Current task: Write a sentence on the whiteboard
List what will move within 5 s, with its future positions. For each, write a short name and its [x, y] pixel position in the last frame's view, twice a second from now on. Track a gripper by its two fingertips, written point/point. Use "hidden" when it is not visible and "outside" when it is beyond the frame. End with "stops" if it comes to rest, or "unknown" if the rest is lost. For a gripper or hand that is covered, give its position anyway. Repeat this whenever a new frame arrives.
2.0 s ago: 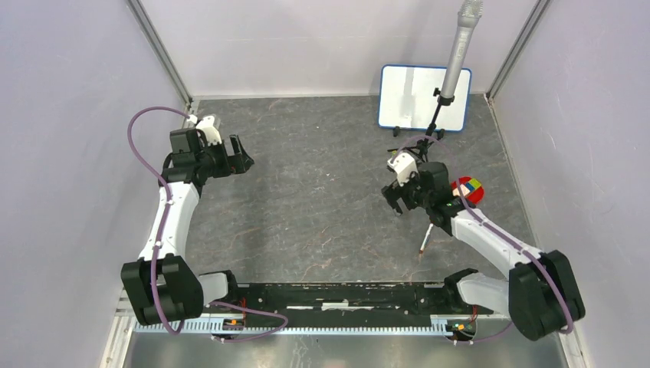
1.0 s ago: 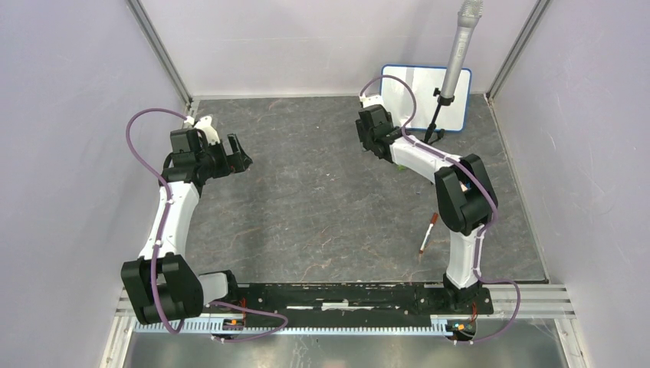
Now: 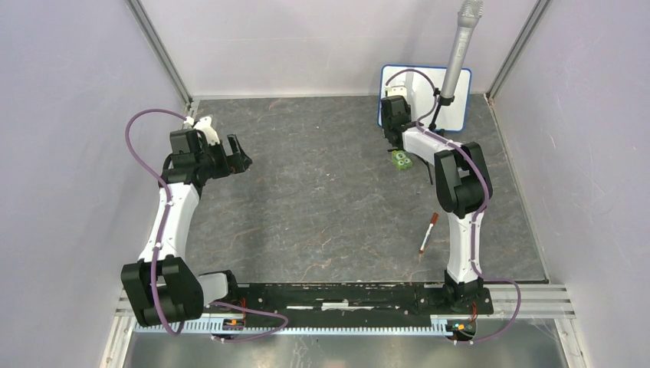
blue-framed whiteboard: [425, 99] [425, 99] [422, 97] [412, 93] [401, 93] [358, 115] [338, 150] [327, 171] stops
robot's left gripper: [226, 166]/[250, 161] [226, 166]/[250, 161] [226, 166]/[250, 160] [226, 165]/[250, 159] [226, 165]/[250, 159] [226, 168]/[249, 161] [224, 168]/[248, 161] [223, 169]/[247, 161] [247, 150]/[265, 147] [294, 170]/[304, 170] [312, 178]/[318, 180]
robot's right gripper: [393, 129]/[405, 128] [394, 131]/[405, 130] [393, 128]/[401, 128] [393, 126]/[393, 126] [384, 128]/[385, 128] [352, 154]/[352, 154] [339, 193]/[339, 193] [333, 230]/[341, 220] [343, 221]/[353, 200] [373, 205]/[385, 187] [383, 202]/[396, 185]

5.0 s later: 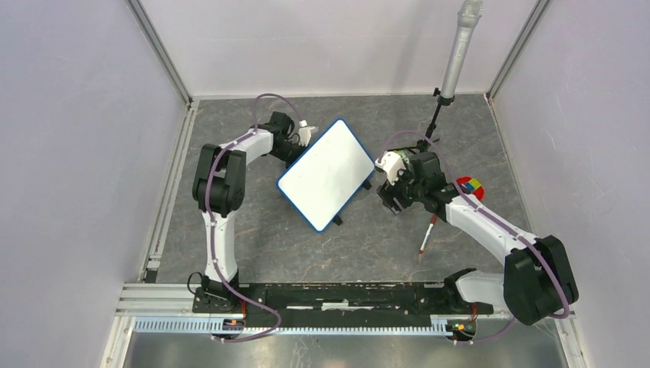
blue-framed whiteboard: [326, 174] [334, 184] [334, 186] [335, 189] [337, 196] [337, 196] [339, 202] [342, 205] [342, 210] [344, 218] [344, 219]
robot's left gripper: [313, 180]/[318, 181] [320, 193]/[323, 194] [320, 193]/[323, 195] [320, 194]/[323, 195] [320, 205]/[323, 206] [320, 205]/[323, 207] [320, 205]/[324, 207] [319, 208]/[324, 210] [319, 208]/[324, 211] [318, 208]/[324, 212] [295, 176]/[308, 179]
robot's right gripper: [384, 202]/[397, 185] [385, 202]/[397, 186] [376, 196]/[385, 180] [376, 194]/[379, 188] [381, 206]/[384, 202] [378, 202]/[383, 193] [381, 205]/[381, 205] [385, 216]/[385, 216] [385, 225]/[385, 225] [382, 244]/[390, 236] [387, 217]/[398, 200]

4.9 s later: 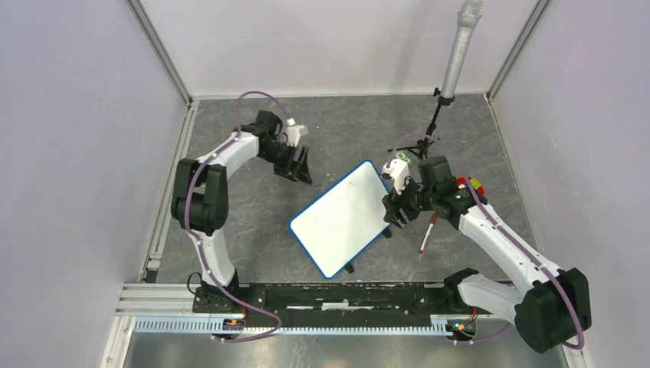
white marker pen: [428, 233] [428, 233] [428, 233] [428, 230] [429, 227] [427, 218] [416, 198] [411, 198] [411, 198] [411, 198] [414, 182]
red marker cap: [434, 219] hidden hidden hidden hidden [414, 205] [406, 184] [402, 184] [402, 184] [402, 184] [404, 167]
robot's left gripper: [299, 180]/[311, 183] [283, 160]/[298, 164] [284, 160]/[299, 164] [285, 159]/[300, 162] [284, 159]/[300, 162] [298, 148]/[311, 167] [352, 249]/[342, 268] [364, 266]/[353, 278] [352, 269]/[349, 272] [343, 266]/[339, 268] [356, 250]/[332, 267]
robot's right gripper: [385, 218]/[396, 202] [423, 229]/[432, 215] [424, 240]/[437, 224] [420, 234]/[433, 223] [428, 226]/[432, 222] [422, 213]/[422, 213] [411, 192]/[411, 192] [409, 192]/[409, 192] [409, 192]/[409, 192] [408, 193]/[408, 193] [410, 176]/[410, 176]

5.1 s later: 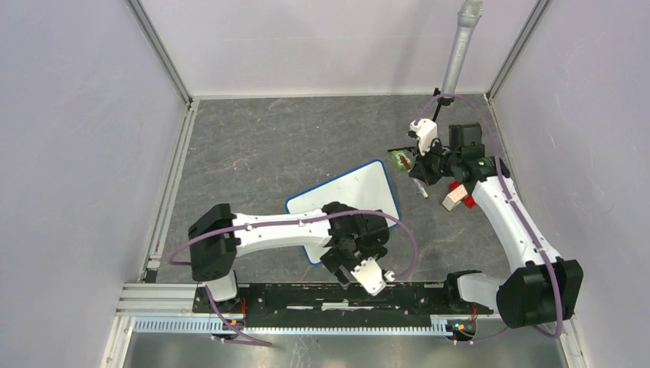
white marker pen: [414, 178] [386, 189] [355, 206] [346, 221] [344, 223] [344, 211] [340, 165] [336, 147] [343, 153] [348, 157] [346, 159]
red marker cap: [404, 162] [375, 175] [343, 195] [332, 210] [331, 212] [330, 202] [320, 161] [314, 145] [321, 150] [326, 153] [325, 157]
robot's left gripper: [360, 247]/[337, 267] [326, 169]/[336, 198] [322, 177]/[320, 206] [329, 200]/[323, 221] [333, 207]/[328, 221] [336, 205]/[336, 205] [308, 144]/[308, 144] [306, 136]/[306, 136] [316, 144]/[316, 144] [323, 148]/[323, 148] [323, 152]/[324, 152]
robot's right gripper: [411, 172]/[411, 172] [390, 176]/[390, 176] [347, 205]/[347, 205] [340, 218]/[340, 218] [339, 219]/[339, 219] [340, 218]/[339, 202] [357, 167]/[362, 151] [347, 167]/[348, 158] [343, 159]/[345, 155] stops

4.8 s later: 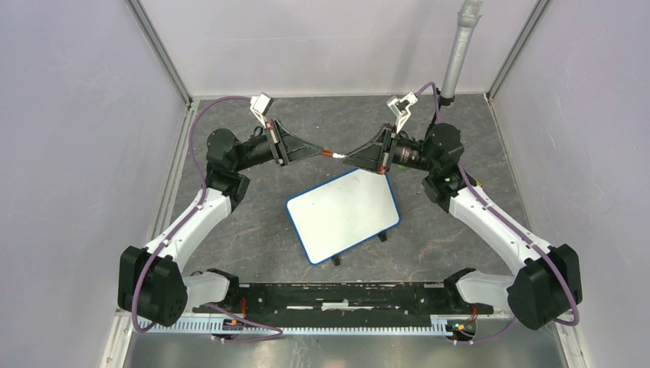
white marker pen: [348, 157] [344, 163] [343, 167] [347, 165] [359, 161] [373, 170] [373, 189] [366, 197] [355, 198] [337, 198] [325, 198]
red marker cap: [326, 153] [323, 161] [324, 165] [326, 166] hidden hidden hidden hidden [254, 210] [260, 211] [260, 211]
robot's left gripper: [323, 148]/[323, 148] [324, 155]/[324, 157] [334, 160]/[334, 163] [334, 166]/[334, 166] [310, 157]/[310, 157] [256, 178]/[258, 179] [247, 205]/[249, 205] [248, 208]/[252, 210] [252, 190]/[265, 194] [273, 179]/[281, 181] [295, 194]/[298, 194]
robot's right gripper: [342, 158]/[342, 158] [343, 163]/[343, 163] [341, 169]/[341, 168] [341, 169]/[341, 169] [361, 156]/[361, 155] [372, 172]/[373, 171] [371, 190]/[371, 189] [365, 197]/[365, 196] [357, 199]/[357, 198] [333, 198]/[333, 197] [323, 199]/[323, 198]

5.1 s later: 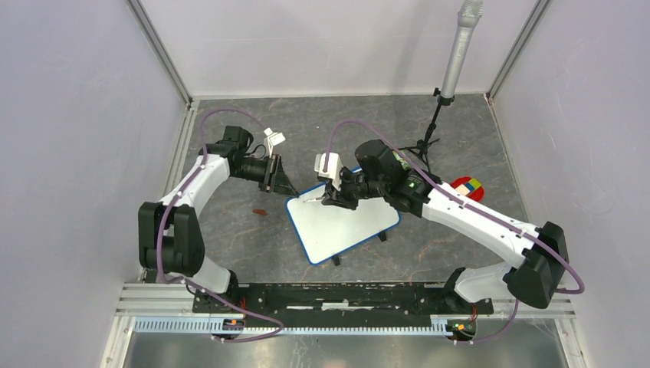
white marker pen: [325, 198] [329, 206] [331, 210] [332, 210] [332, 208] [326, 208] [322, 205] stops
robot's left gripper: [296, 194]/[299, 194] [310, 195]/[310, 195] [320, 198]/[320, 198] [321, 200]/[321, 200] [301, 191]/[305, 193] [298, 200]/[301, 202] [300, 201]/[301, 201] [300, 201]/[302, 202] [305, 205]/[305, 205] stops
robot's right gripper: [322, 200]/[322, 198] [329, 209]/[329, 207] [331, 210]/[331, 209] [333, 212]/[333, 211] [332, 208]/[332, 207] [324, 210]/[324, 208] [320, 206]/[320, 205] stops

